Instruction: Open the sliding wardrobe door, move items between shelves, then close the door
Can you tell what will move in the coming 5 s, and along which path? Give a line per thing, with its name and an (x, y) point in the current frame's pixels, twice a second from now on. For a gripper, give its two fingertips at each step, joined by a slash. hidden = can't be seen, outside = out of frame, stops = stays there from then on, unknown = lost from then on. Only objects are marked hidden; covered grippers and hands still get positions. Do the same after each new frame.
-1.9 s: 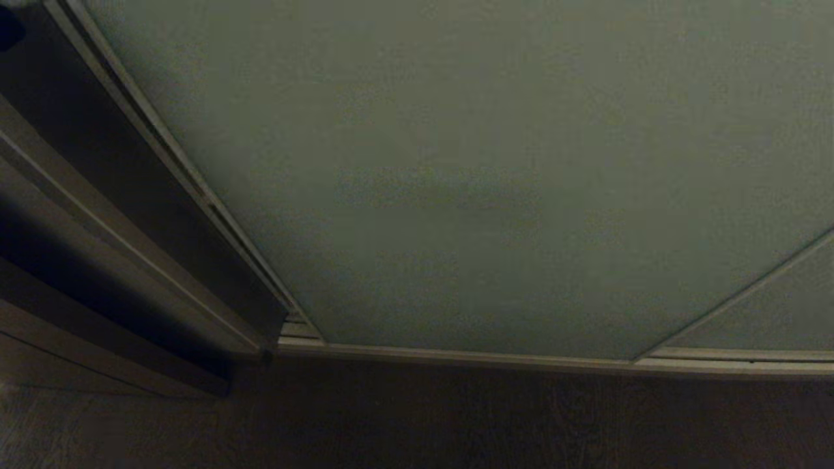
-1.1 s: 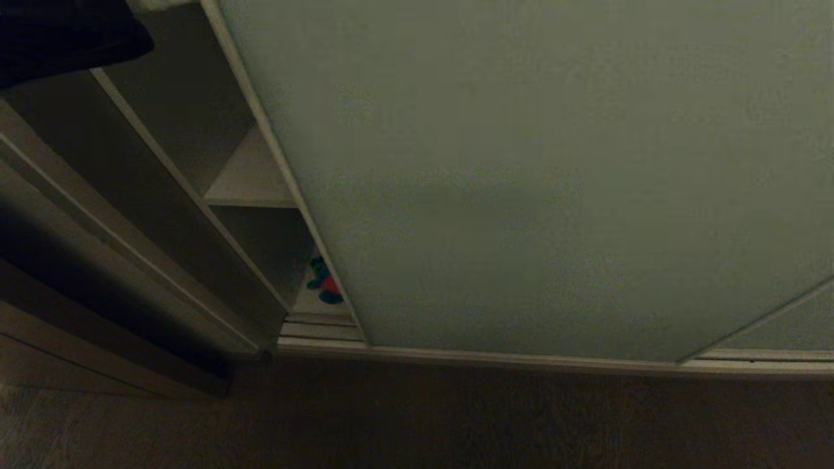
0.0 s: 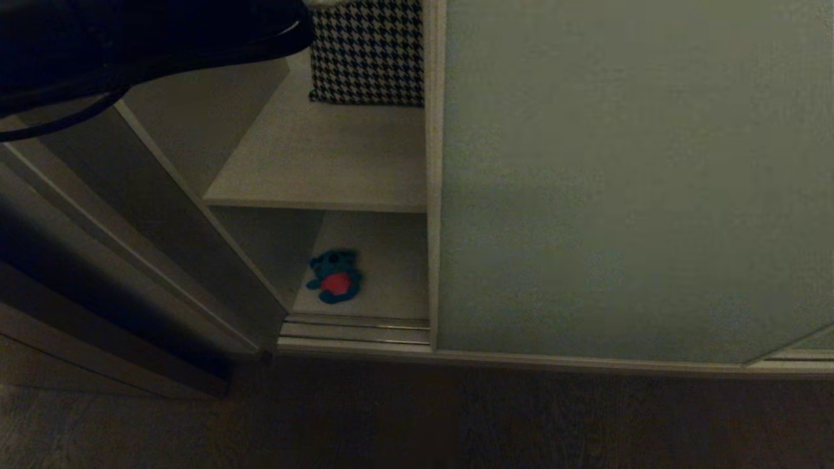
pale green sliding wardrobe door: (628, 180) (660, 186) (683, 193) (701, 200) (714, 208) (725, 217) (734, 225) (739, 230) (741, 234) (742, 246) (742, 258)
blue plush koala with pink belly: (335, 276) (335, 276) (335, 276) (335, 276) (335, 276) (335, 276) (335, 276) (335, 276) (334, 273) (330, 258) (322, 237)
robot's left gripper: outside (241, 28)/(242, 27) (51, 156)/(52, 155) outside outside stops

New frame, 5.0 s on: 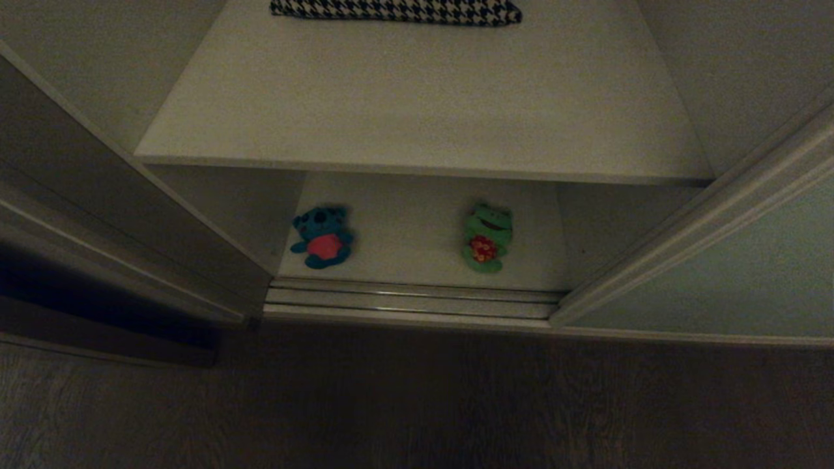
blue plush koala with pink belly: (322, 237) (312, 215) (301, 191) (288, 168) stops
robot's left gripper: outside outside outside outside outside outside (160, 358)/(161, 359) (236, 249)/(237, 249) (239, 206)/(260, 205) (251, 210)/(290, 199) (262, 197)/(305, 180)

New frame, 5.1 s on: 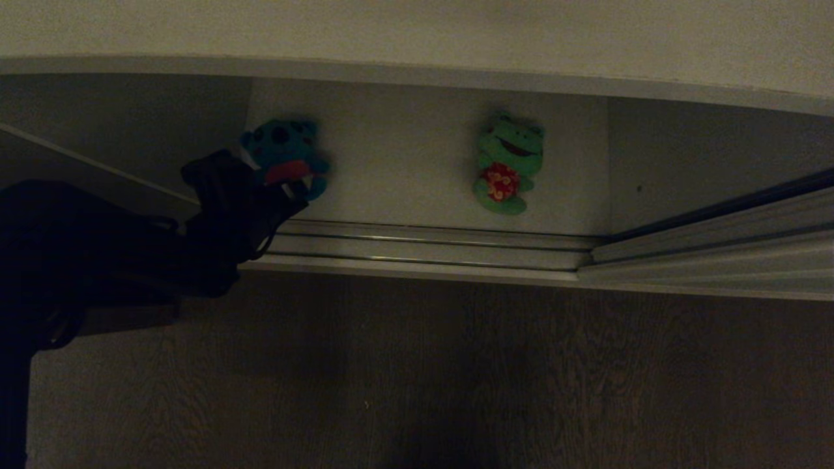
blue plush koala with pink belly: (284, 164) (286, 161) (288, 159) (279, 171) (228, 243) (163, 327) (73, 435) (66, 464) (68, 461) (73, 462) (78, 463)
robot's left gripper: (263, 196)/(306, 179) (277, 190)/(314, 176) (294, 181)/(306, 176) (289, 185)/(302, 180) (254, 264)/(272, 263) (141, 359)/(165, 359) outside outside outside stops

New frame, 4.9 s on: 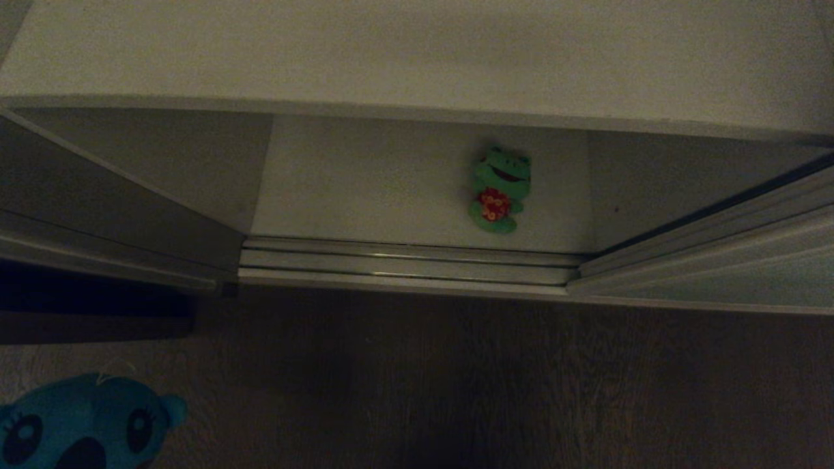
blue plush koala with pink belly: (78, 462) (79, 463) (79, 464) (77, 464) (81, 443) (115, 283) (149, 123) (213, 62) (262, 87) (265, 82) (264, 80)
robot's left gripper: outside outside outside outside outside outside (42, 159)/(71, 161) (220, 92)/(238, 91) (263, 120)/(277, 117) (256, 113)/(280, 107) (230, 80)/(276, 67)

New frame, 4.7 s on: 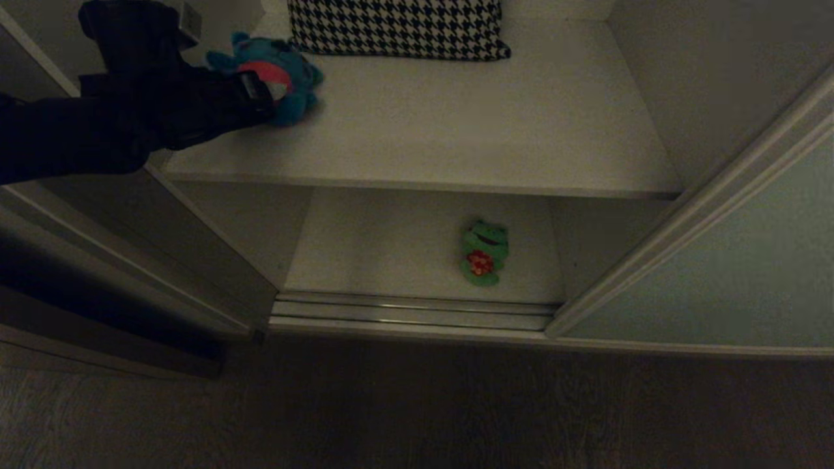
robot's left gripper: (245, 102)/(281, 93) (220, 62)/(264, 50) (173, 29)/(175, 29) (37, 286)/(39, 287) outside outside stops

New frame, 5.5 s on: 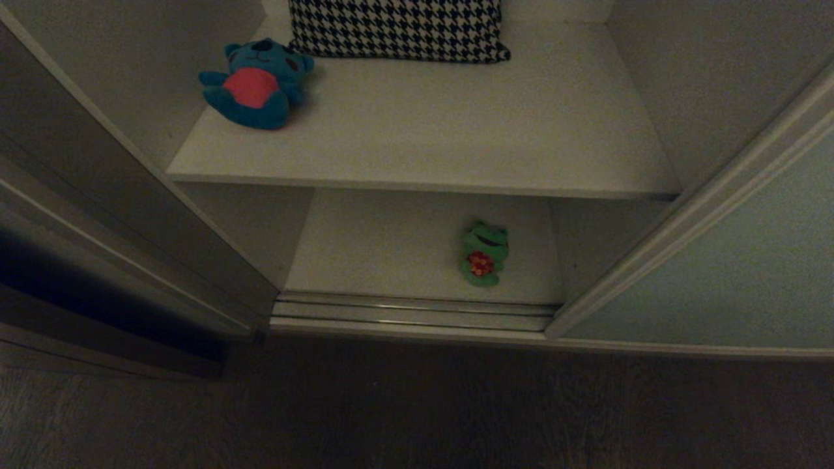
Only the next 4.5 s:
pale green sliding wardrobe door: (742, 254) (743, 254) (753, 269) (765, 286) (774, 295) (781, 302) (784, 297) (787, 289) (790, 280) (792, 272)
blue plush koala with pink belly: (257, 83) (263, 85) (320, 85) (381, 85) (427, 84) (469, 82) (475, 61) (489, 31) (504, 3) hidden

